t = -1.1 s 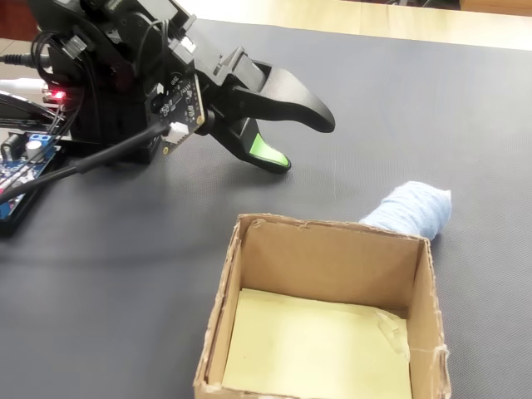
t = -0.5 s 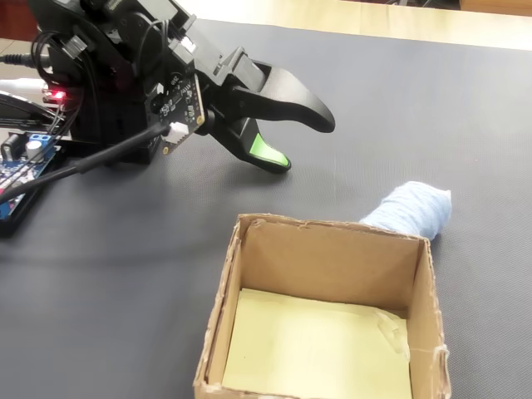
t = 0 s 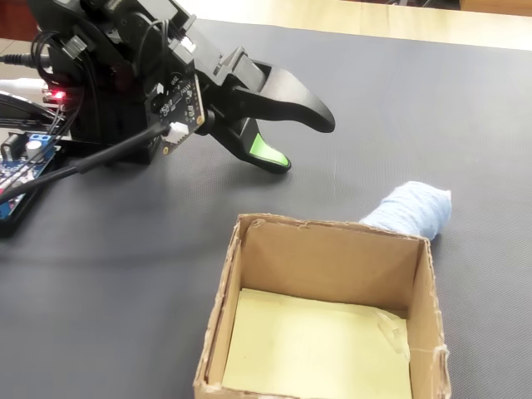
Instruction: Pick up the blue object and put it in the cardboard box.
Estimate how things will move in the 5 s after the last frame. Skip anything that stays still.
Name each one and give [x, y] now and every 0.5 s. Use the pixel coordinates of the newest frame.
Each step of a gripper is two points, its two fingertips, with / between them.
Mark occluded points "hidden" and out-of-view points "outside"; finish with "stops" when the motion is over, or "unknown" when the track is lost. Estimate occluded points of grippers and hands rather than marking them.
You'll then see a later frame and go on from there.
light blue yarn spool: [404, 219] [404, 219] [404, 219] [404, 219] [404, 219] [404, 219] [409, 223] [421, 230] [422, 219] [393, 180] [330, 265]
gripper: [328, 146]/[296, 165] [328, 146]/[296, 164] [329, 145]/[297, 164] [331, 147]/[301, 163] [332, 156]/[305, 167] [368, 140]/[336, 151] [425, 214]/[384, 210] [436, 246]/[394, 237] [432, 236]/[411, 236] [431, 176]/[414, 188] [341, 241]/[323, 243]

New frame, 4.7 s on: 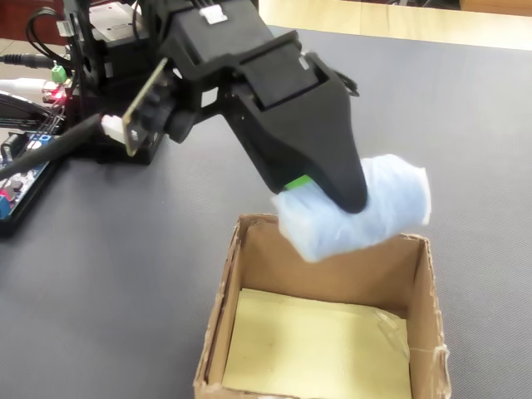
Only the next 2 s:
light blue yarn spool: [353, 207] [315, 304] [292, 362] stops
gripper: [375, 217]/[365, 226] [347, 232]/[324, 237] [424, 107]/[387, 144] [356, 125]/[323, 150] [332, 139]/[299, 160]

